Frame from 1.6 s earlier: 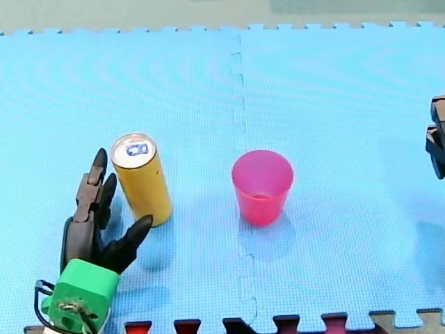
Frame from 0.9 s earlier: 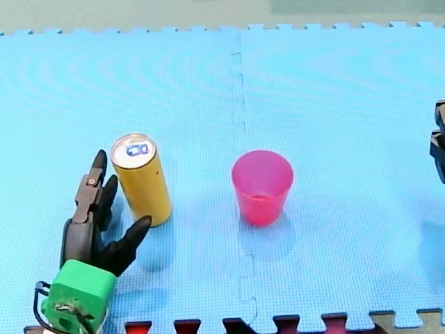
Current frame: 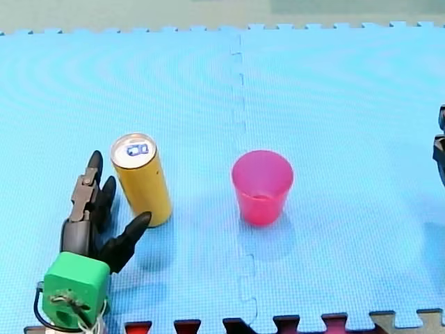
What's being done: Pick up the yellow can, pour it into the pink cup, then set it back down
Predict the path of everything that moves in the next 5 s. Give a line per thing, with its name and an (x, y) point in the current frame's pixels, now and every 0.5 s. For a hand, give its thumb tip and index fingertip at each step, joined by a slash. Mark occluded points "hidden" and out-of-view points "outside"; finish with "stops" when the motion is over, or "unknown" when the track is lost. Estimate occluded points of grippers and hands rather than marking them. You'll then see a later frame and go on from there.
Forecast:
left robot hand: (149, 214)/(97, 152) (151, 211)/(91, 150) (153, 207)/(84, 147) (156, 207)/(84, 145) (163, 206)/(92, 136) (161, 191)/(92, 121) (163, 193)/(100, 123) (166, 198)/(113, 127) (163, 197)/(113, 126) (162, 196)/(114, 126) (163, 195)/(121, 125)

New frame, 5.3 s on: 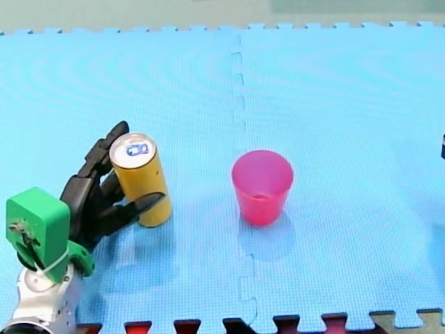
yellow can: (142, 180) (142, 180) (142, 180) (142, 180) (142, 180) (142, 180) (146, 180) (148, 175) (148, 174) (145, 174) (135, 166)
left robot hand: (163, 195)/(125, 123) (161, 194)/(125, 123) (162, 198)/(129, 125) (165, 200)/(134, 128) (168, 201)/(140, 130) (168, 201)/(141, 131) (169, 193)/(144, 128) (167, 181)/(142, 135) (165, 179)/(140, 139) (163, 181)/(136, 141) (153, 172)/(124, 133)

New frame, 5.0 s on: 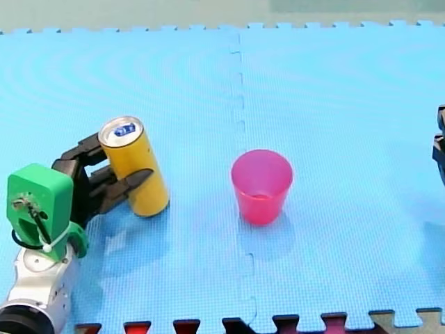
yellow can: (134, 166) (137, 136) (148, 130) (154, 118) (156, 103) (168, 89) (184, 92) (200, 94) (207, 94) (204, 95) (202, 98)
left robot hand: (152, 171)/(123, 132) (155, 140)/(122, 103) (169, 137)/(140, 94) (176, 132)/(150, 83) (179, 119)/(153, 67) (191, 108)/(165, 53) (206, 113)/(185, 53) (222, 117)/(203, 52) (228, 119)/(212, 52) (226, 125)/(220, 56) (223, 131)/(221, 62)
right robot hand: (444, 166)/(444, 184) (439, 165)/(441, 186) (435, 166)/(436, 187) (432, 166)/(434, 188) (431, 164)/(433, 187) (428, 162)/(430, 184) (426, 162)/(428, 185) (426, 163)/(427, 186) (425, 165)/(426, 188) stops

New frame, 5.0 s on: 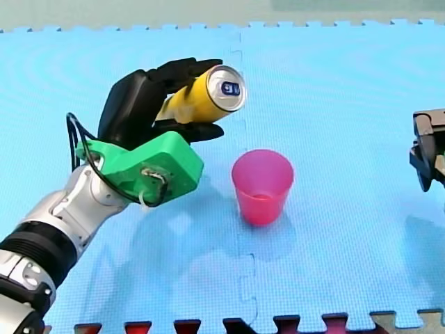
yellow can: (202, 98) (204, 103) (206, 106) (207, 109) (209, 112) (207, 117) (205, 119) (203, 117) (195, 111) (186, 107) (176, 114)
left robot hand: (222, 131)/(221, 62) (221, 139)/(224, 68) (221, 140)/(227, 71) (219, 142)/(229, 73) (216, 143)/(231, 76) (212, 148)/(230, 86) (210, 149)/(231, 93) (209, 148)/(227, 91) (209, 141)/(211, 78) (208, 136)/(194, 67) (202, 139)/(181, 74)

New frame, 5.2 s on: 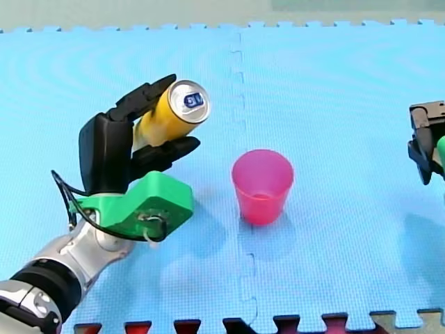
yellow can: (171, 118) (168, 126) (167, 129) (157, 142) (133, 162) (124, 165) (126, 168) (134, 169) (140, 170) (145, 174) (150, 177)
left robot hand: (199, 141)/(175, 77) (194, 145)/(167, 86) (192, 142)/(160, 92) (182, 153)/(147, 108) (157, 173)/(117, 130) (149, 177)/(108, 133) (151, 178)/(111, 137) (156, 177)/(118, 139) (163, 178)/(126, 139) (170, 183)/(137, 140) (175, 186)/(143, 143)
right robot hand: (422, 160)/(426, 183) (424, 161)/(428, 184) (427, 161)/(430, 184) (429, 161)/(432, 183) (431, 160)/(433, 182) (436, 160)/(437, 182) (441, 160)/(442, 181) outside outside outside outside

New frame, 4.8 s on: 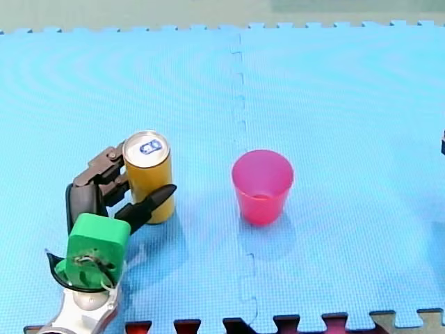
left robot hand: (175, 186)/(143, 142) (176, 185)/(143, 143) (169, 183)/(134, 145) (173, 185)/(134, 138) (180, 196)/(132, 130) (185, 201)/(128, 122) (184, 195)/(122, 117) (174, 190)/(109, 116) (159, 200)/(91, 121) (158, 209)/(90, 128) (159, 221)/(97, 136)

